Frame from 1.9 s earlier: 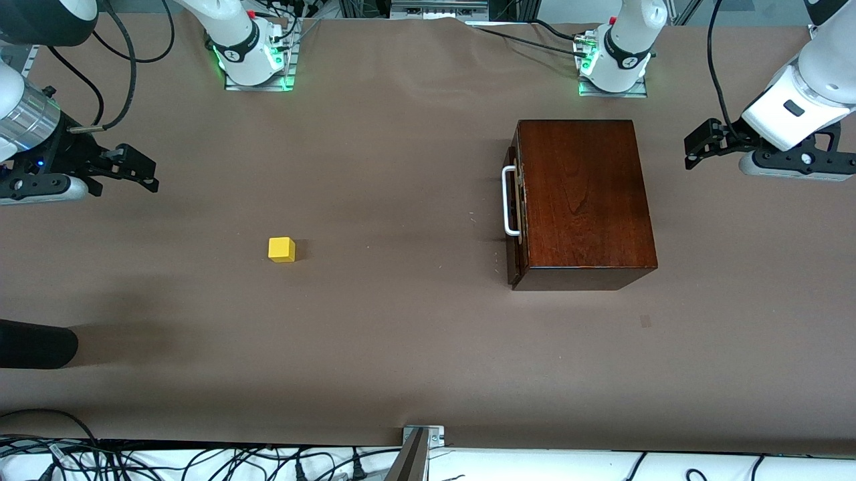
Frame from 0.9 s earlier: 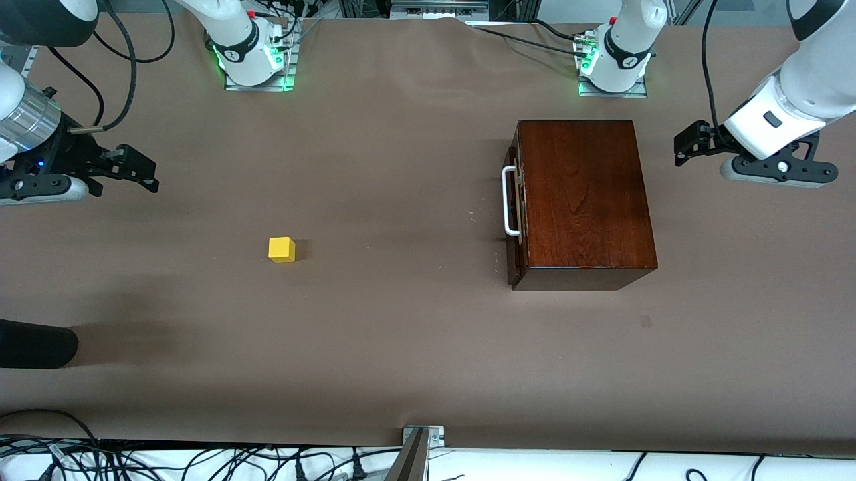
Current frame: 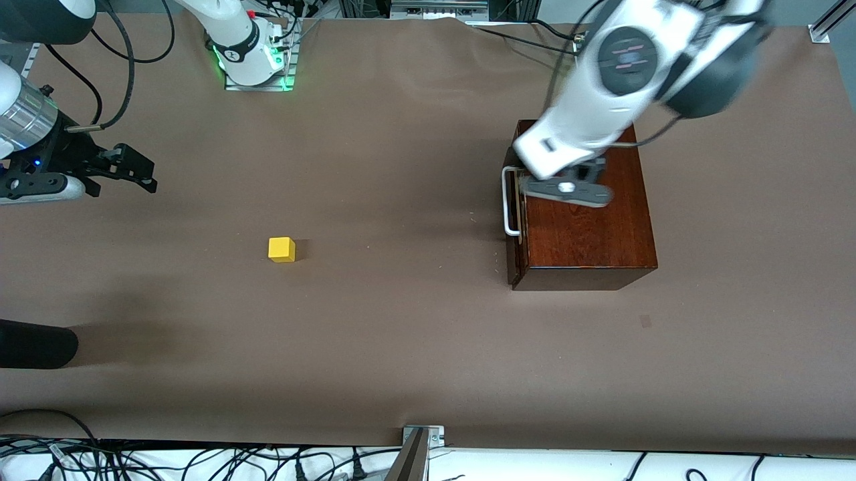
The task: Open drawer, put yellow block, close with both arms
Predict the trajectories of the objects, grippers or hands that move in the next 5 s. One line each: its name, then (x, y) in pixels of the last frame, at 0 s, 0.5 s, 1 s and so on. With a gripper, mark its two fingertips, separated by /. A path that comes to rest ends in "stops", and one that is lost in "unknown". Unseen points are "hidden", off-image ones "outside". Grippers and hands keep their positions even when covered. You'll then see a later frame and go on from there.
wooden drawer with white handle: (571, 202) (571, 202) (571, 202) (571, 202) (571, 202) (571, 202) (567, 202) (555, 202) (534, 202) (522, 202) (520, 202)
robot's left gripper: (520, 170)/(566, 178) (474, 188)/(516, 194) (481, 200)/(520, 206) (478, 205)/(516, 210) (476, 206)/(513, 210) (476, 198)/(512, 200) (477, 201)/(512, 203) (449, 198)/(485, 199) (438, 195)/(473, 195) (416, 188)/(452, 189) (423, 184)/(463, 183)
robot's right gripper: (100, 192)/(152, 188) (101, 193)/(153, 189) (101, 193)/(153, 190) (101, 193)/(153, 190) (102, 195)/(154, 189) (121, 206)/(171, 200) (139, 208)/(187, 201) (152, 207)/(198, 198) (193, 217)/(238, 210) (213, 231)/(254, 225) (226, 236)/(265, 232)

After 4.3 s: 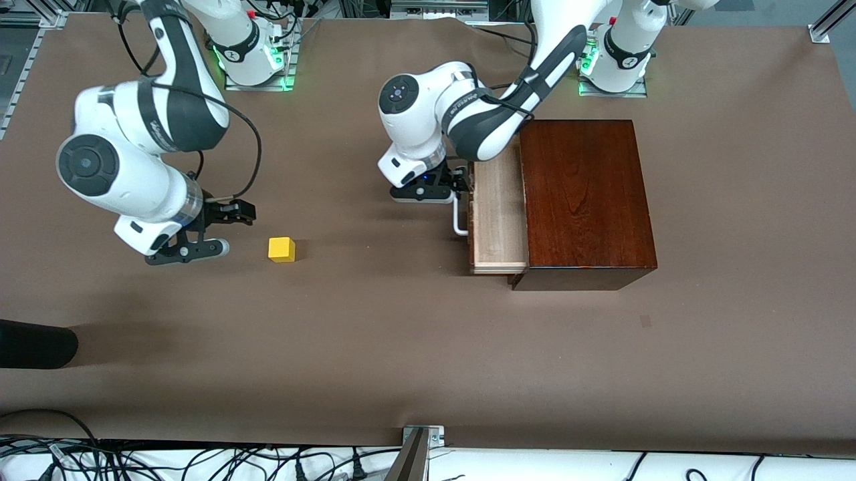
yellow block: (281, 250) (281, 250) (281, 250) (281, 250) (281, 250) (283, 251) (354, 239) (450, 177) (486, 167) (484, 179) (485, 181)
robot's left gripper: (423, 191)/(459, 192) (410, 187)/(448, 188) (484, 181)/(534, 182) (606, 182)/(663, 190) (706, 176)/(765, 179) (705, 163)/(763, 166) stops
robot's right gripper: (205, 228)/(248, 221) (222, 235)/(261, 230) (238, 243)/(274, 239) (258, 249)/(293, 245) (262, 251)/(295, 248) (273, 252)/(294, 249) (337, 244)/(355, 228) (441, 187)/(447, 165) (482, 179)/(483, 158) (483, 189)/(483, 170) (482, 196)/(481, 177)

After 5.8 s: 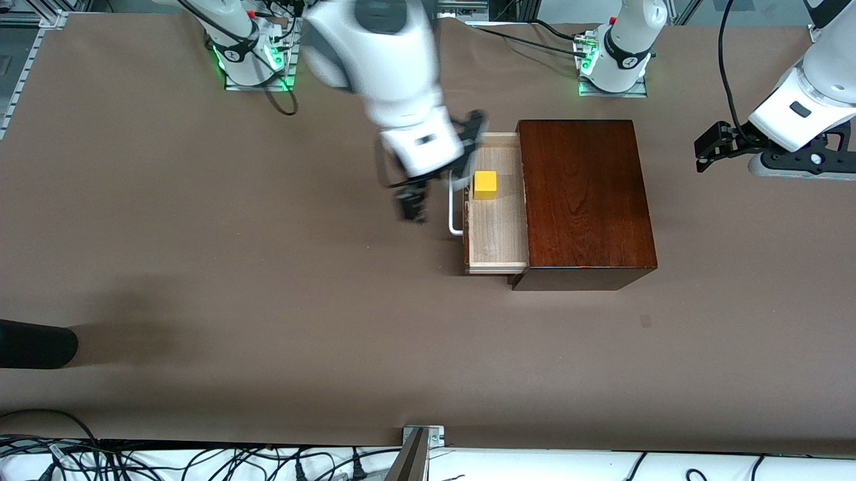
robot's left gripper: (702, 165)/(759, 168) (669, 144)/(718, 164) (577, 125)/(606, 163) (476, 126)/(489, 169) (436, 160)/(433, 198) (445, 175)/(439, 211) (449, 176)/(443, 211) (452, 174)/(447, 210) stops
robot's right gripper: (422, 220)/(438, 180) (227, 254)/(273, 212) (111, 173)/(164, 149) (99, 149)/(154, 142) (105, 162)/(159, 155) (105, 167)/(159, 161) stops

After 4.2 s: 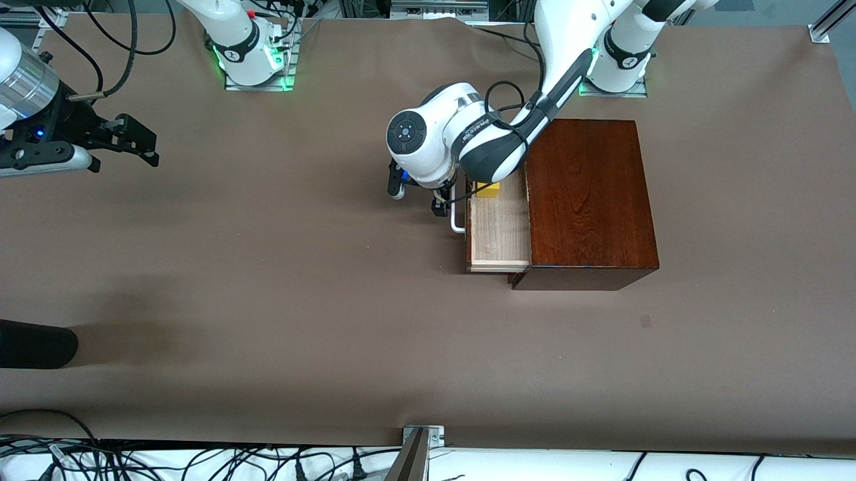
yellow block: (488, 184) (487, 185) (486, 185) (486, 186) (487, 186) (493, 187) (508, 186) (522, 186) hidden hidden hidden
wooden drawer with white handle: (520, 200) (519, 201) (519, 201) (518, 202) (519, 202) (525, 203) (538, 203) (553, 202) (564, 202) stops
robot's left gripper: (453, 172)/(448, 208) (454, 171)/(448, 206) (454, 170)/(451, 205) (451, 168)/(450, 204) (454, 172)/(454, 208) (458, 172)/(454, 207) (473, 171)/(468, 207) (489, 170)/(485, 206) (502, 169)/(499, 206) (505, 169)/(502, 206) (492, 163)/(494, 202)

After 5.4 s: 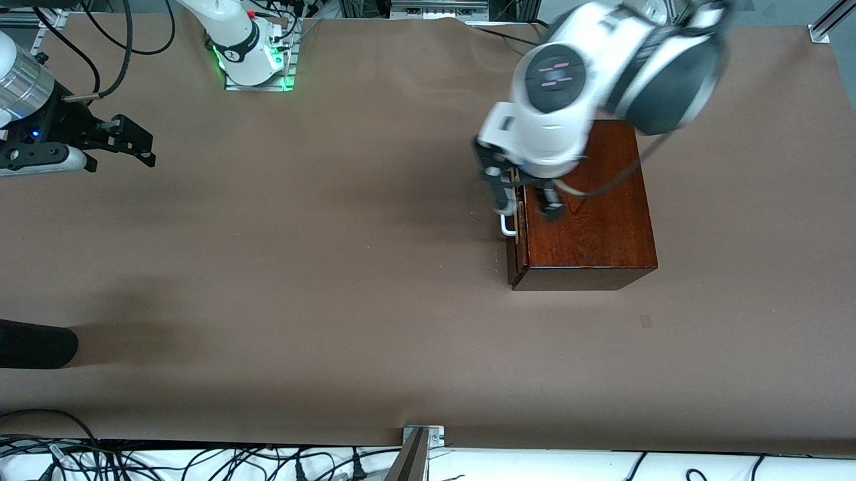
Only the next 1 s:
robot's left gripper: (533, 169)/(550, 212) (621, 185)/(668, 215) (691, 186)/(746, 192)

